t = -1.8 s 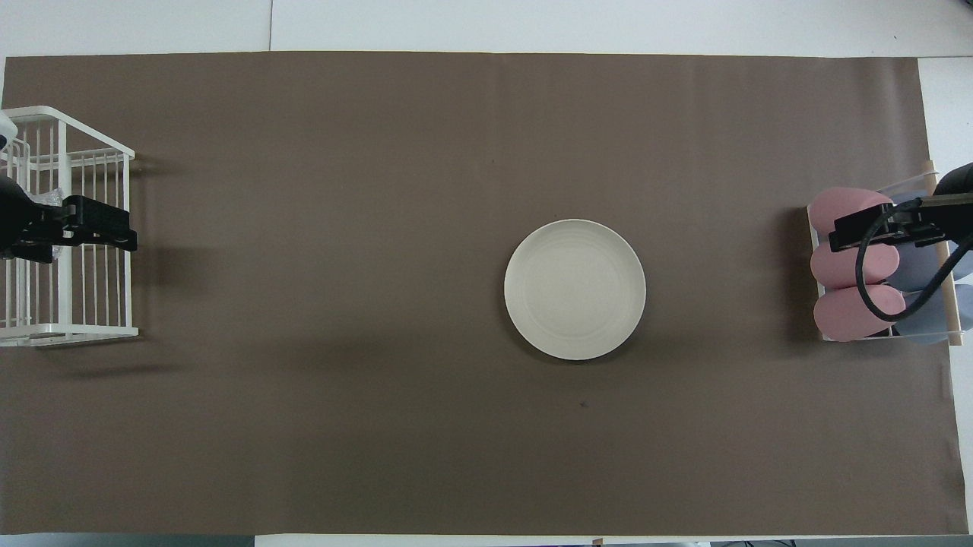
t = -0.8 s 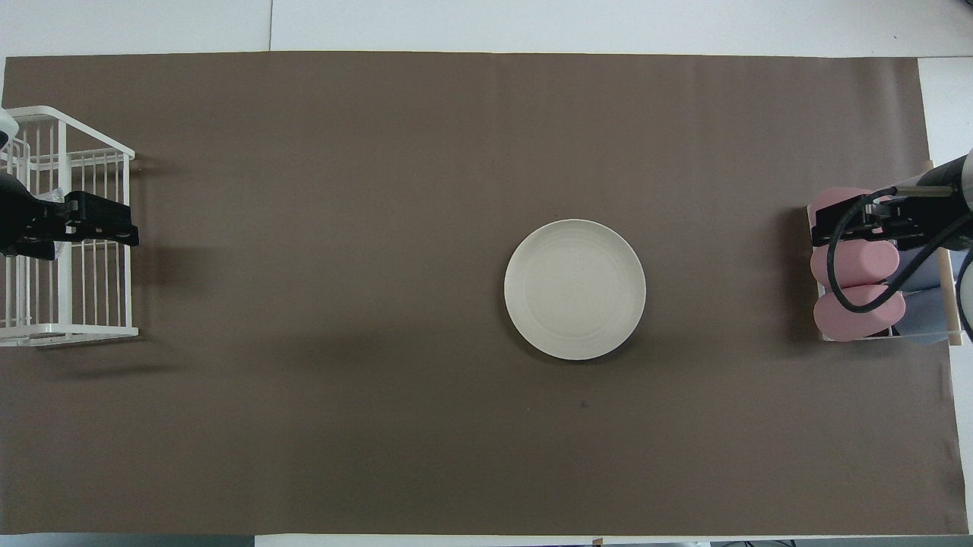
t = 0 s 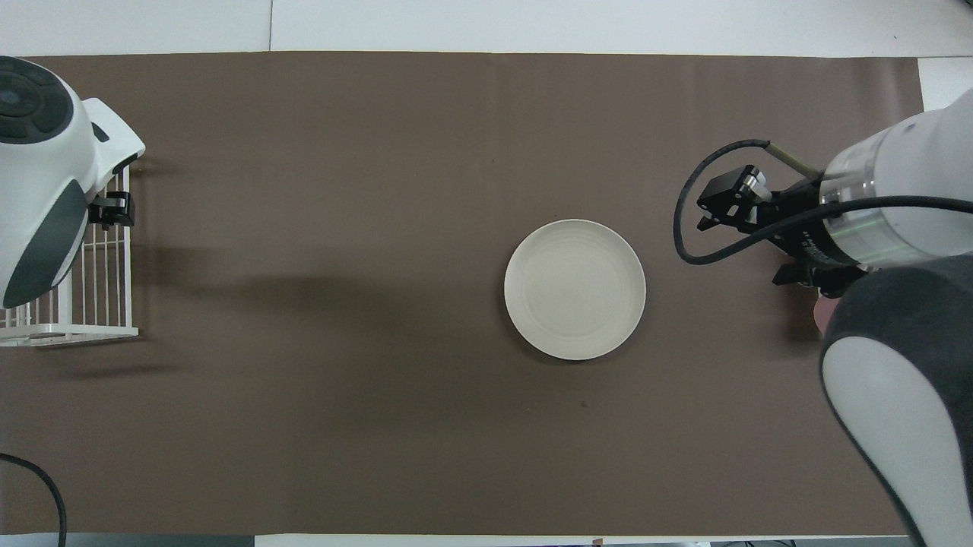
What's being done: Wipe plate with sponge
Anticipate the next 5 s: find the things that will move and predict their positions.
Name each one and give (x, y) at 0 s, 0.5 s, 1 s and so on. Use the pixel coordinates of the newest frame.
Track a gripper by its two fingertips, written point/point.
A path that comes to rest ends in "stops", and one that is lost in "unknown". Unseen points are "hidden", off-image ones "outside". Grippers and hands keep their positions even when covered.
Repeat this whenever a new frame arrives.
silver mesh sponge: hidden hidden hidden hidden (62, 217) (157, 225) (264, 261) (355, 291) (382, 304) stops
robot's left gripper: (102, 221)/(18, 210) (97, 231)/(14, 222) (68, 228)/(28, 226) (42, 219)/(37, 219) (59, 211)/(54, 211) (143, 225)/(139, 227) (254, 260)/(252, 261) (334, 292)/(334, 292) (372, 303)/(373, 303) stops
robot's right gripper: (707, 304)/(650, 239) (617, 326)/(578, 250) (527, 311)/(500, 235) (470, 305)/(457, 227) (428, 308)/(419, 238) (436, 312)/(425, 240) (434, 316)/(421, 241) (421, 310)/(408, 233) (407, 316)/(395, 240) (403, 319)/(395, 265) (401, 301)/(399, 289)

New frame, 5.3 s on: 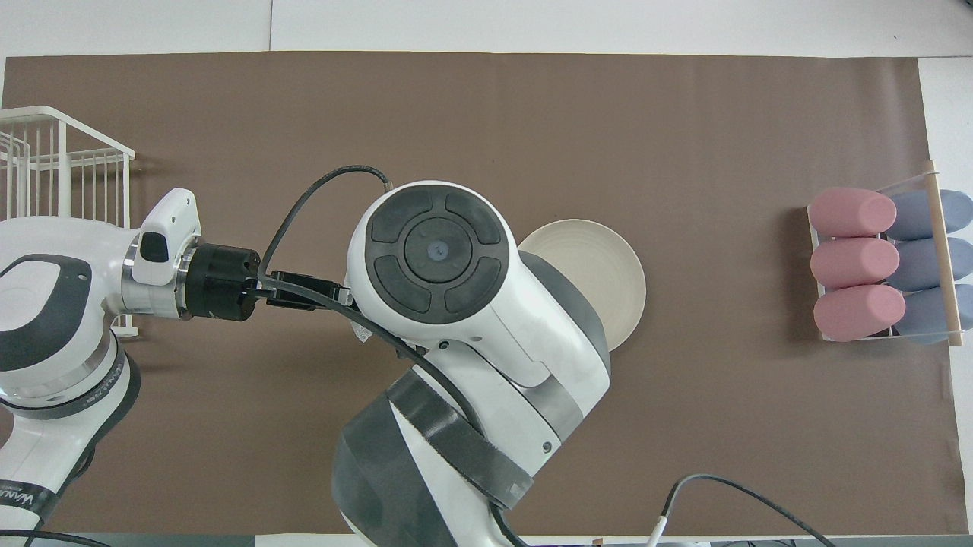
silver mesh sponge: (386, 304) (435, 305) (484, 307) (532, 308) (544, 311) (587, 303) (585, 302) (560, 312) (599, 295) (584, 300) (541, 309)
robot's left gripper: (370, 299)/(370, 299) (362, 297)/(365, 301) (348, 305)/(346, 308) (280, 303)/(256, 303) (218, 288)/(166, 282) (203, 287)/(147, 278) (203, 282)/(146, 275) (203, 277)/(145, 271) stops
robot's right gripper: (401, 301)/(399, 290) (413, 296)/(412, 287) (500, 287)/(498, 279) (542, 306)/(540, 299) (566, 310)/(564, 304) (598, 297)/(594, 291) (599, 296)/(595, 291) (559, 314)/(555, 308) (607, 289)/(603, 284) (594, 295)/(590, 289) (550, 316)/(547, 310)

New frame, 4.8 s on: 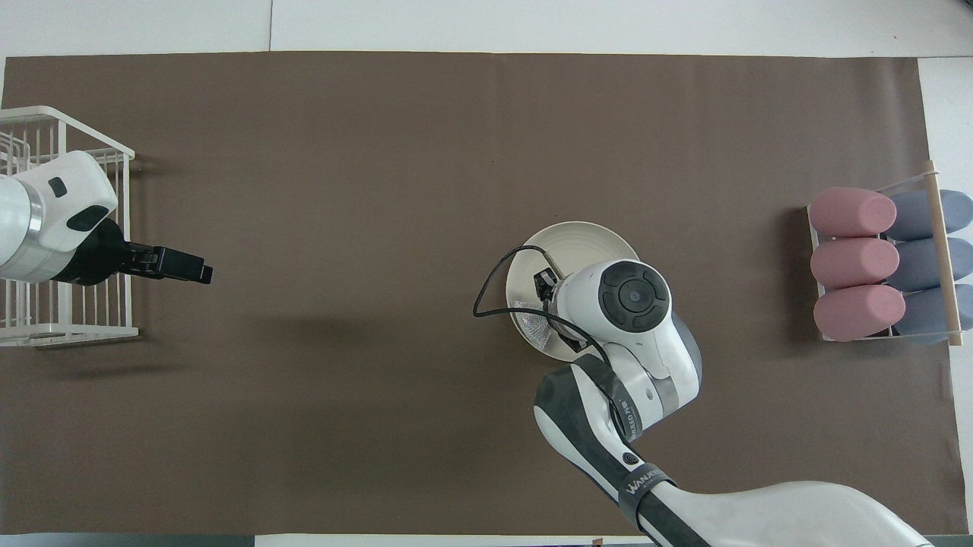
silver mesh sponge: (543, 310) (537, 307) (512, 283) hidden hidden hidden hidden (411, 316) (388, 311) (363, 308) (330, 319)
robot's left gripper: (203, 273)/(145, 268) (204, 272)/(146, 267) (241, 257)/(201, 267) (293, 272)/(281, 288) (346, 299)/(343, 312) (385, 311)/(378, 322) (391, 314)/(390, 315) (391, 313)/(391, 313) (378, 305)/(377, 306) (332, 304)/(331, 305) (302, 317)/(299, 318)
robot's right gripper: (551, 316)/(547, 310) (547, 302)/(544, 296) (504, 281)/(502, 273) (424, 325)/(421, 316) (426, 319)/(424, 310) (426, 319)/(424, 310) (427, 316)/(425, 308) (447, 309)/(440, 275) (530, 292)/(499, 218) (656, 308)/(594, 253) (794, 268)/(711, 263)

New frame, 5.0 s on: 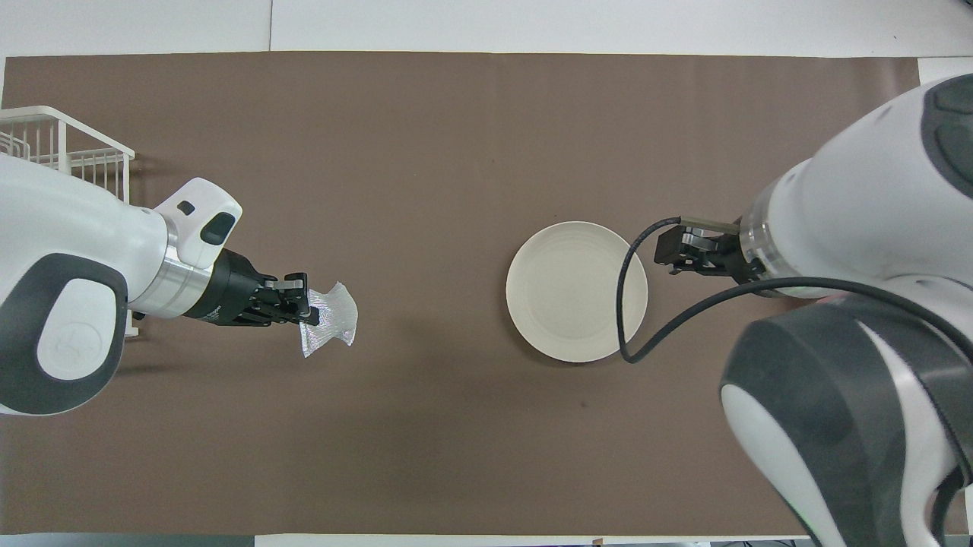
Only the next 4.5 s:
silver mesh sponge: (328, 319) (277, 327) hidden hidden hidden hidden hidden (38, 219) stops
robot's left gripper: (301, 317)/(298, 318) (211, 320)/(207, 320) (125, 318)/(120, 318) (42, 276)/(38, 275) (25, 216)/(22, 215) (34, 213)/(30, 211) (51, 216)/(35, 212) (86, 222)/(12, 200) (111, 204)/(27, 197) (114, 188)/(26, 206)
robot's right gripper: (798, 266)/(714, 262) (838, 256)/(755, 263) (920, 256)/(838, 259) (913, 235)/(831, 242) (901, 231)/(821, 240) (901, 233)/(821, 241) (896, 233)/(816, 242) (894, 233)/(814, 242) (919, 230)/(838, 236) (935, 230)/(854, 233)

